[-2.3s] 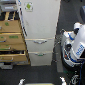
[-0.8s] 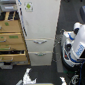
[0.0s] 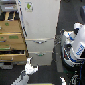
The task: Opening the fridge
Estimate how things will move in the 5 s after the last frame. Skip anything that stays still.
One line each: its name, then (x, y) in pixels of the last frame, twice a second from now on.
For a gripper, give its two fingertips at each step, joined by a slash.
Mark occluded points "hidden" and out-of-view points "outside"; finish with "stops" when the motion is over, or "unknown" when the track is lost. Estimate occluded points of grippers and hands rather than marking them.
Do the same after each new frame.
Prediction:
robot's right gripper: (32, 59)/(37, 64) (33, 54)/(38, 60) (34, 42)/(40, 46) (34, 38)/(40, 41) (30, 33)/(36, 36) (26, 29)/(32, 31) (23, 28)/(29, 30) (22, 27)/(28, 29) (20, 26)/(27, 27) (21, 23)/(26, 24) (22, 23)/(26, 23)

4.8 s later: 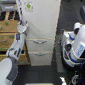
white fridge door: (39, 18) (39, 18) (39, 18) (39, 18) (39, 18) (39, 18) (39, 19) (38, 20) (38, 22) (38, 22) (40, 24)
robot's right gripper: (22, 22)/(26, 23) (22, 25)/(26, 25) (23, 26)/(26, 27) (23, 26)/(26, 26) (23, 26)/(25, 26) (23, 26)/(24, 27) (23, 29)/(25, 29) (24, 34)/(26, 34) (25, 38)/(26, 38) (25, 37)/(26, 38) (24, 38)/(25, 38)

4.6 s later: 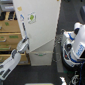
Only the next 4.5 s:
white fridge door: (38, 22) (41, 24) (44, 27) (52, 31) (63, 33) (69, 32) (71, 29) (71, 28) (72, 27) (72, 27)
robot's right gripper: (25, 38)/(26, 38) (24, 38)/(24, 39) (22, 69)/(22, 70) (31, 69)/(30, 76) (43, 55)/(43, 63) (64, 53)/(65, 64) outside outside (84, 45)/outside (72, 52)/(72, 61)

